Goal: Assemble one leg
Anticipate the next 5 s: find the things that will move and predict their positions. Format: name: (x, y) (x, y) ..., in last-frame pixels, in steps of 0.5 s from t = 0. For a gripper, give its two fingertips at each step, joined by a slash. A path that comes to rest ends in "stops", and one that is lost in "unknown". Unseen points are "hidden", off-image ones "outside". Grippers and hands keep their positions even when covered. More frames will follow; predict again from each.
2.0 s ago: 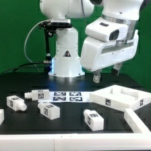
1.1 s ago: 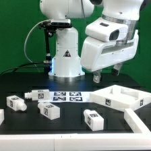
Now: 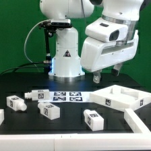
gripper: (99, 81)/(113, 76) (110, 83)/(120, 79) (111, 91)/(120, 87) (108, 95)/(118, 90) (105, 101)/(113, 96) (109, 99)/(110, 98) (102, 95)/(102, 95) (95, 89)/(103, 85) (80, 91)/(97, 85) (82, 97)/(100, 91) (83, 114)/(102, 108)

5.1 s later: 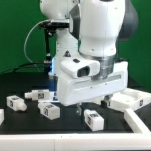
white table leg: (94, 120) (92, 113) (89, 105) (86, 84) (82, 83) (73, 86) (64, 93) (65, 99) stops
gripper: (82, 114)/(102, 108) (80, 120)/(100, 114) (86, 118)/(95, 115) (82, 79)/(90, 78) (81, 82)/(89, 81) (72, 84)/(80, 83) (60, 91)/(68, 89) (56, 92)/(72, 90) (73, 85)/(91, 82) (90, 90)/(105, 87) (103, 92)/(115, 89)

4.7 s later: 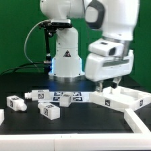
white square tabletop: (122, 98) (122, 98) (122, 98) (116, 97) (109, 82) (106, 81) (100, 76) (94, 82) (91, 93) (95, 104) (99, 115)
gripper: (102, 91)/(114, 88) (105, 98)/(117, 94) (106, 108)/(116, 103) (110, 106)/(112, 105) (91, 84)/(92, 84) (87, 84)/(89, 84) (70, 77)/(72, 77) (62, 84)/(64, 84) (59, 89)/(61, 89) (58, 107)/(60, 107) (58, 111)/(60, 112)

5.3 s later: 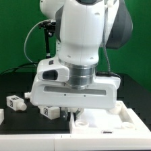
gripper: (69, 120)/(71, 120) (70, 126)/(73, 126) (63, 124)/(79, 126) (58, 109)/(83, 108) (55, 105)/(75, 100) (51, 102)/(71, 96) (39, 100)/(58, 95) (40, 105)/(59, 100) (39, 106)/(59, 101) (36, 111)/(56, 108) (42, 110)/(50, 108)

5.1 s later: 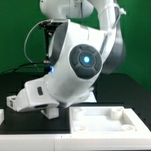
white table leg: (49, 110) (59, 92) (73, 86) (95, 82) (106, 85) (110, 90) (118, 94) (120, 96) (124, 102) (128, 108) (131, 112)
gripper: (43, 107)/(52, 106) (47, 93)/(57, 91) (70, 88)/(80, 87) (79, 85)/(90, 85) (105, 90)/(116, 90) (95, 93)/(107, 93) (111, 97)/(122, 96) (119, 103)/(130, 102) (123, 111)/(133, 109) (124, 113)/(135, 111) (123, 118)/(134, 116)

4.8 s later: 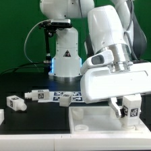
gripper: (124, 116)/(134, 114) (123, 118)/(134, 116) (113, 108)/(136, 103) (121, 112)/(146, 105) (125, 113)/(140, 109) (125, 113)/(138, 112) (124, 112)/(135, 115) (122, 110)/(141, 112) (121, 108)/(150, 109) (122, 110)/outside (118, 114)/(141, 108)

